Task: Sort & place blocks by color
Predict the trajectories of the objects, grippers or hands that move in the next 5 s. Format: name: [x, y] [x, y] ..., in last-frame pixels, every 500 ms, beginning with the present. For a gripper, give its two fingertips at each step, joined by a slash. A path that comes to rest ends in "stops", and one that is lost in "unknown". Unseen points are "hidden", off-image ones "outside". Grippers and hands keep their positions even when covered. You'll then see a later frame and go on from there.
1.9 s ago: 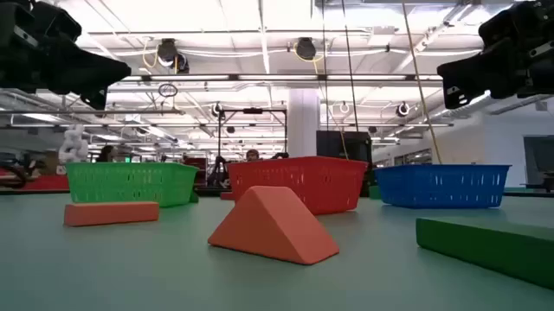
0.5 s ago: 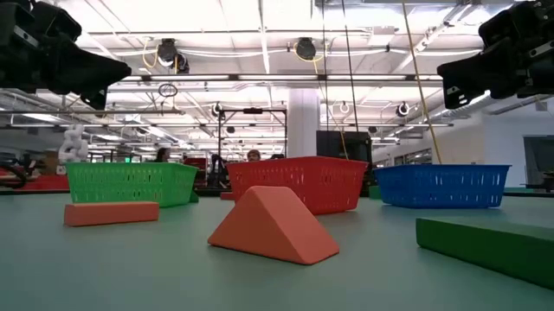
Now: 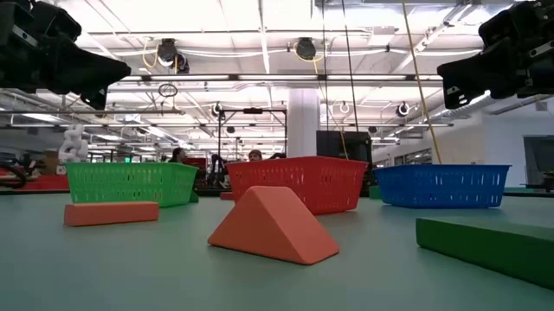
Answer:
robot's left gripper: [128, 69]/[125, 66] [128, 69]/[125, 66] [129, 70]/[125, 67] [129, 70]/[125, 67] [129, 70]/[125, 67] [130, 59]/[127, 56] [127, 14]/[124, 9] [169, 38]/[171, 33] [209, 66]/[215, 60] [209, 89]/[214, 82] [205, 106]/[213, 99]
robot's right gripper: [441, 75]/[441, 75] [441, 75]/[441, 75] [441, 75]/[441, 75] [441, 75]/[441, 75] [436, 50]/[436, 50] [437, 45]/[437, 45] [421, 96]/[421, 96] [407, 70]/[407, 70] [400, 61]/[398, 65] [371, 55]/[370, 63] [332, 86]/[334, 86]

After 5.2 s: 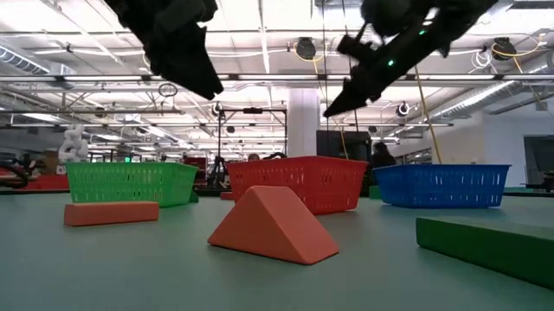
robot's left gripper: [216, 96]/[224, 91] [229, 88]/[241, 88] [245, 74]/[257, 71] [233, 92]/[244, 92] [237, 105]/[247, 103] [249, 156]/[258, 156] [255, 168]/[263, 169] [254, 177]/[263, 178] [256, 186]/[265, 187] [258, 174]/[263, 173] [282, 80]/[284, 72]
robot's right gripper: [326, 119]/[329, 117] [324, 144]/[327, 141] [319, 138]/[324, 138] [319, 148]/[324, 149] [304, 132]/[310, 134] [303, 122]/[309, 124] stops

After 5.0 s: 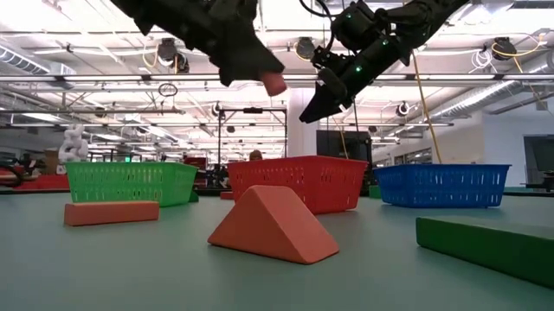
small red block: [273, 81] [269, 157] hidden hidden hidden hidden hidden hidden hidden hidden hidden
flat red rectangular block: [112, 213] [112, 213] [112, 213] [112, 213] [112, 213] [112, 213] [114, 209] [250, 65] [277, 131] hidden hidden
robot's left gripper: [282, 80]/[284, 72] [284, 114]/[292, 101] [252, 85]/[259, 48] [189, 81]/[197, 34] [125, 192]/[143, 185] [110, 219]/[128, 224] [127, 209]/[132, 209] [255, 70]/[261, 63] [280, 136]/[289, 133] [289, 163]/[303, 160] [283, 44]/[295, 26]
robot's right gripper: [304, 118]/[309, 120] [305, 119]/[310, 121] [305, 120]/[310, 121] [304, 118]/[308, 120] [307, 119]/[311, 123] [309, 122]/[313, 126] [309, 121]/[312, 125] [315, 104]/[319, 109] [332, 83]/[338, 89] [341, 64]/[348, 71] [339, 66]/[343, 73]

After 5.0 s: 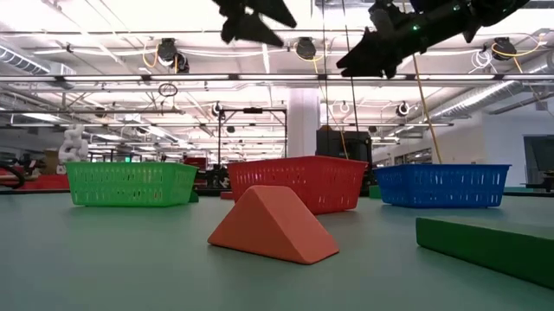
long green rectangular block: [500, 249] [500, 249] [500, 249] [500, 249] [500, 249] [500, 249] [500, 249] [500, 249] [505, 249] [542, 253] [542, 253]
robot's left gripper: [283, 44]/[295, 26] [301, 21]/[310, 1] [285, 40]/[288, 22] [284, 55]/[283, 34] [281, 43]/[272, 11] [277, 22]/outside [269, 13]/outside [260, 4]/outside [250, 13]/outside [248, 18]/outside [246, 18]/outside
robot's right gripper: [339, 66]/[343, 73] [341, 45]/[338, 58] [371, 49]/[362, 61] [380, 58]/[369, 84] outside/[396, 7] outside/[481, 100] outside/[460, 101] outside/[468, 195] outside/[468, 236] outside/[511, 203] outside/[482, 165]

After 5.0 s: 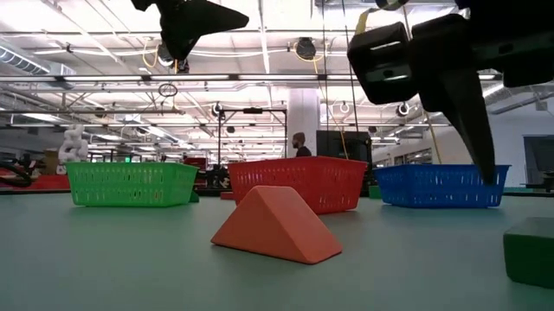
long green rectangular block: [542, 253] [539, 253] [527, 245] [477, 208] [427, 172] [409, 158] hidden hidden hidden hidden hidden
robot's left gripper: [246, 18]/outside [243, 17]/outside [242, 21]/outside [241, 22]/outside [240, 22]/outside [235, 19]/outside [232, 31]/outside [240, 51]/[236, 10] [244, 71]/[245, 40] [237, 81]/[238, 52] [237, 81]/[237, 52]
robot's right gripper: outside/[482, 165] outside/[461, 212] outside/[517, 234] [380, 108]/[371, 105] [398, 140]/[398, 138] [404, 144]/[410, 145] [379, 129]/[392, 129] [387, 156]/[399, 155] [372, 169]/[383, 167] [371, 185]/[383, 182] [377, 189]/[383, 187]

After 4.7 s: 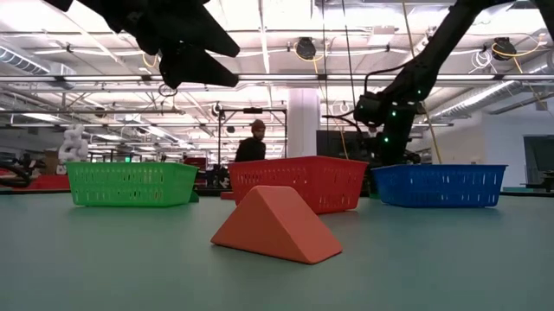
small green block: [377, 192] [379, 190] [386, 132] [412, 117] [428, 147] hidden hidden hidden hidden hidden hidden
robot's left gripper: [237, 81]/[237, 51] [237, 81]/[237, 52] [235, 90]/[235, 65] [231, 95]/[231, 72] [216, 109]/[214, 88] [208, 111]/[203, 90] [172, 111]/[161, 74] [127, 89]/[117, 31] [44, 52]/outside outside outside
robot's right gripper: [375, 189]/[386, 186] [377, 184]/[382, 182] [384, 123]/[389, 125] [409, 106]/[412, 110] [438, 141]/[441, 143] [413, 137]/[420, 143] [333, 67]/[335, 85] [347, 24]/[340, 49] outside/[343, 24] stops

